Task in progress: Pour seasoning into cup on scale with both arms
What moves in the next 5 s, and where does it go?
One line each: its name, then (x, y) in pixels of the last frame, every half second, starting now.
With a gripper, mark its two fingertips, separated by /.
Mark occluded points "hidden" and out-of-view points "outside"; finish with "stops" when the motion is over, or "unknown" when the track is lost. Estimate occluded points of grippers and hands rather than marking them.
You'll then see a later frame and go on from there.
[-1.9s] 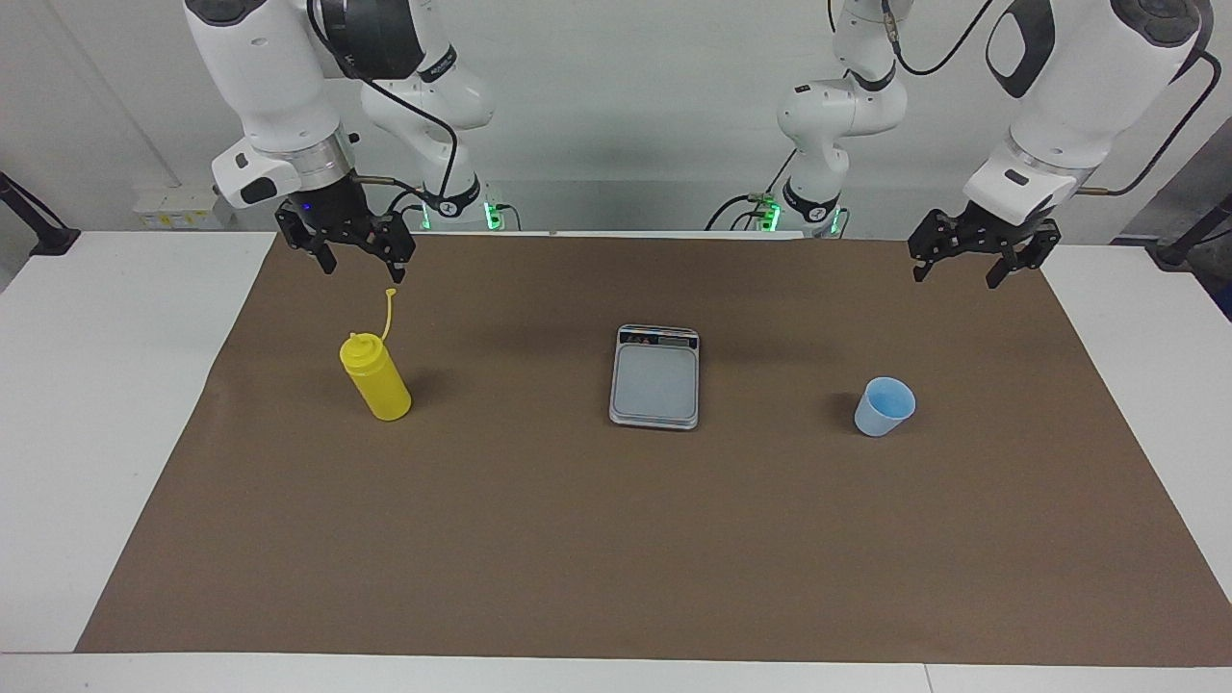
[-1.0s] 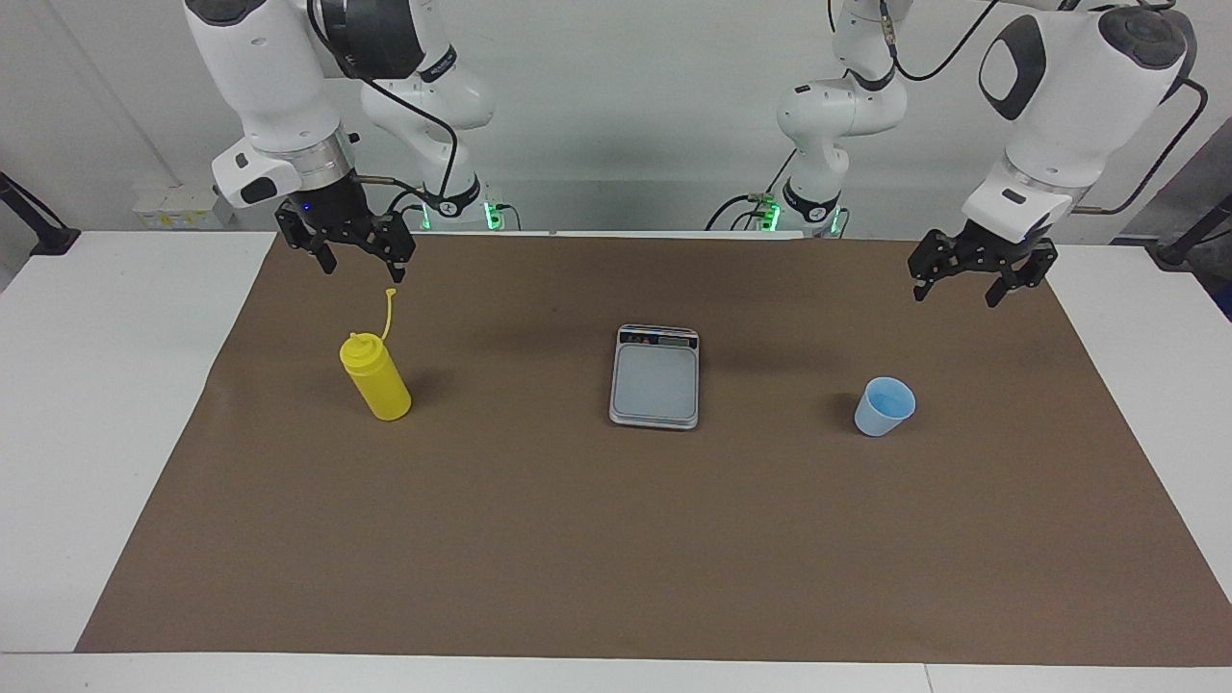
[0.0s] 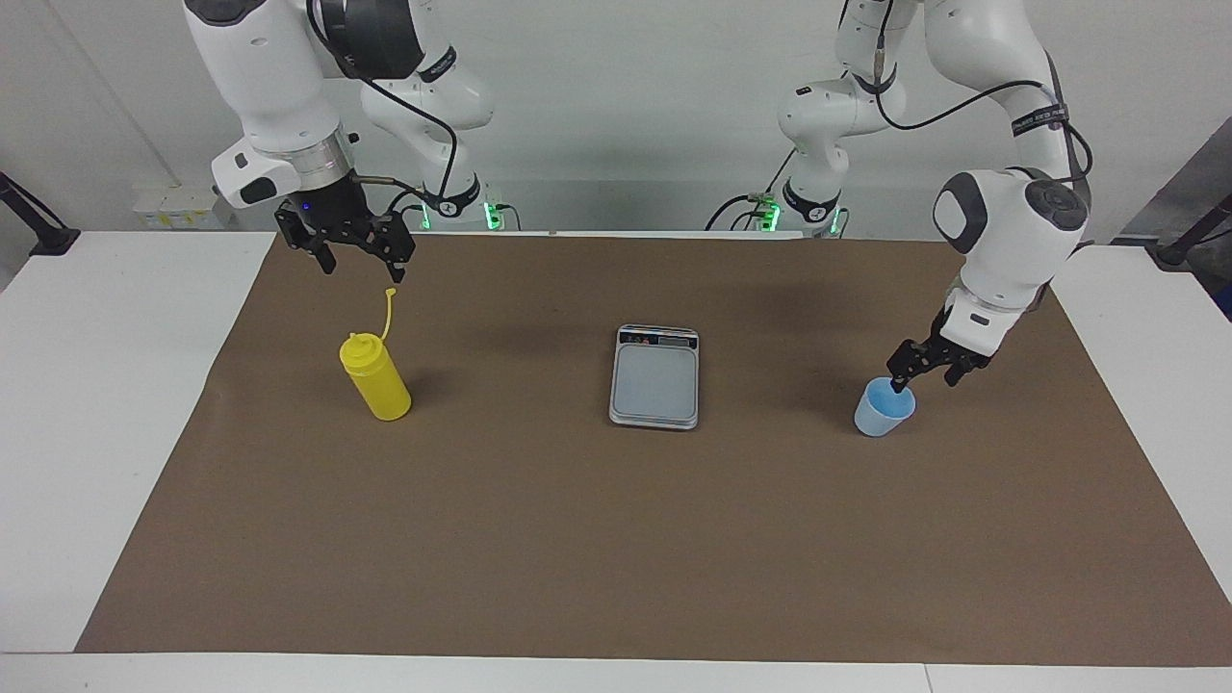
blue plastic cup: (884, 406) (884, 406) (884, 406) (895, 408) (843, 373) (716, 354) (662, 362) stops
robot's left gripper: (902, 388)/(952, 380) (888, 406)/(934, 397) (890, 413)/(911, 409) (916, 409)/(917, 409) (863, 378)/(865, 378) (737, 360)/(739, 360) (684, 368)/(685, 368) (675, 370)/(677, 370) (668, 375)/(689, 375) (717, 373)/(774, 369) (809, 367)/(870, 365)

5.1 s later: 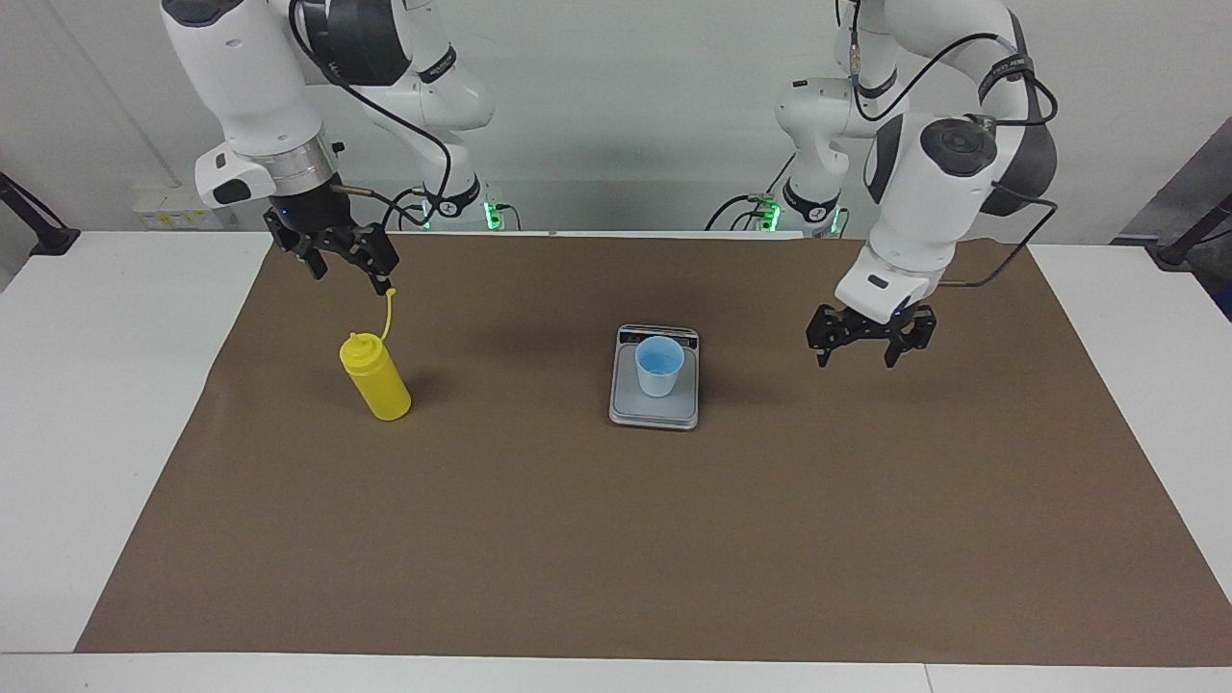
yellow squeeze bottle: (377, 377) (377, 377) (377, 377) (377, 377) (378, 377) (382, 375) (386, 371) (399, 371) (433, 381) (489, 395) (543, 409)
robot's left gripper: (823, 364)/(885, 363) (900, 334)/(966, 335) (952, 282)/(1022, 284) (940, 268)/(1010, 271) (934, 267)/(1001, 272) stops
robot's right gripper: (324, 274)/(383, 288) (300, 315)/(337, 343) (310, 360)/(331, 397) (328, 380)/(342, 422) (341, 380)/(352, 423) (363, 371)/(374, 413) (380, 359)/(393, 400) (396, 362)/(405, 389) (431, 375)/(435, 403) (479, 385)/(478, 415) (535, 408)/(538, 435)

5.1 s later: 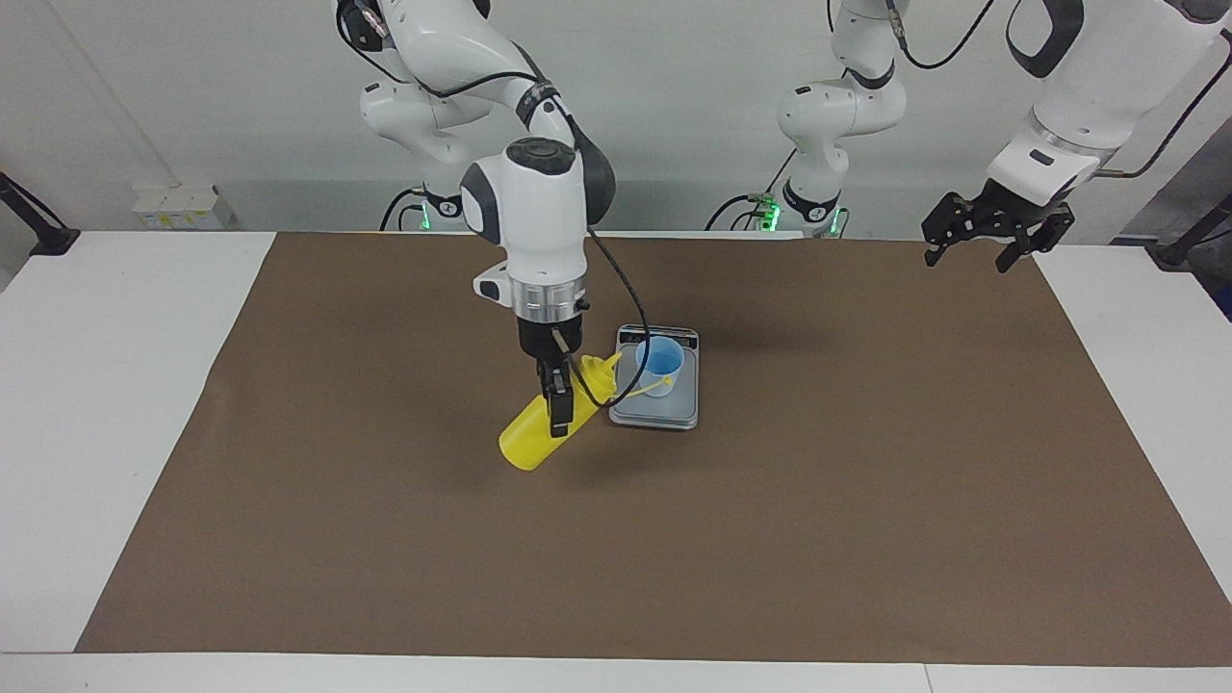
yellow squeeze bottle: (558, 414) (575, 420) (589, 426) (609, 419) (612, 409) (607, 405) (608, 404) (598, 404) (565, 411) (528, 402) (477, 386)
robot's right gripper: (551, 409)/(557, 434) (567, 413)/(583, 434) (580, 426)/(606, 441) (602, 417)/(632, 429) (600, 407)/(634, 416) (594, 406)/(628, 413) (595, 405)/(629, 412) (588, 403)/(620, 408) (555, 412)/(577, 423) (522, 393)/(532, 416) (472, 380)/(481, 407)

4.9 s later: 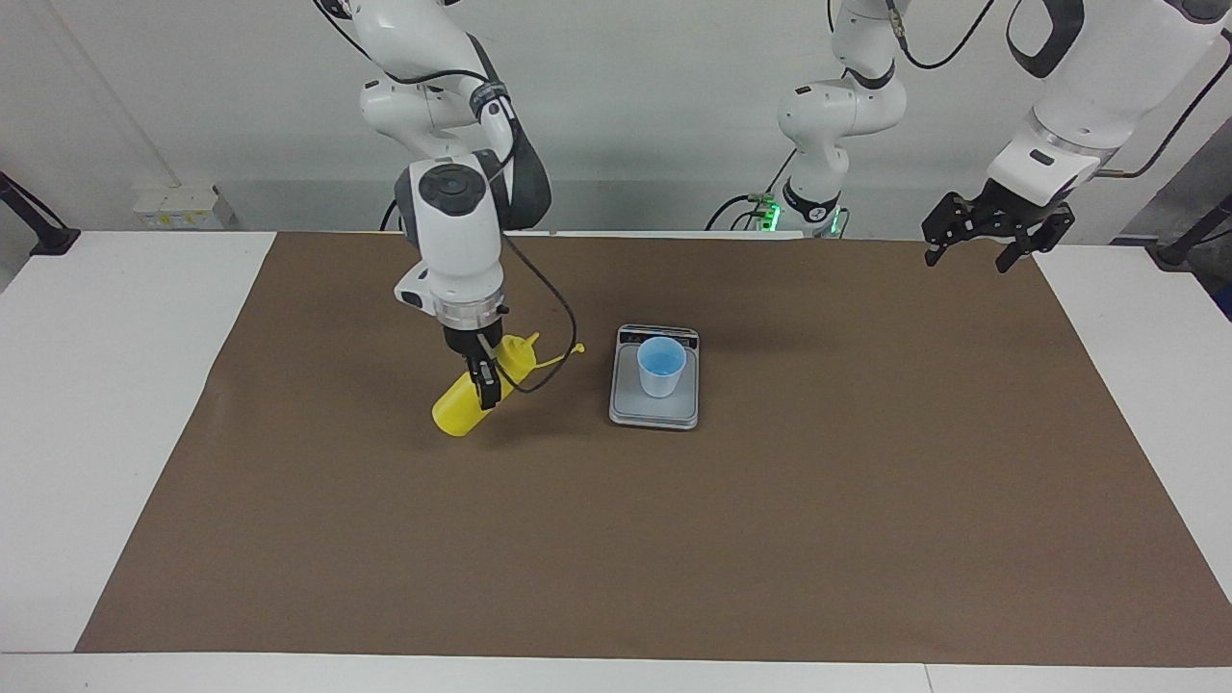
yellow squeeze bottle: (483, 387) (437, 379) (403, 379) (390, 382) (385, 386) stops
robot's right gripper: (478, 380)/(488, 406) (431, 375)/(436, 402) (399, 370)/(395, 400) (396, 377)/(393, 405) (392, 378)/(391, 403) (369, 368)/(367, 411) (320, 357)/(334, 392) (331, 322)/(372, 343) (335, 302)/(391, 315) (328, 278)/(389, 286) (333, 279)/(396, 285)

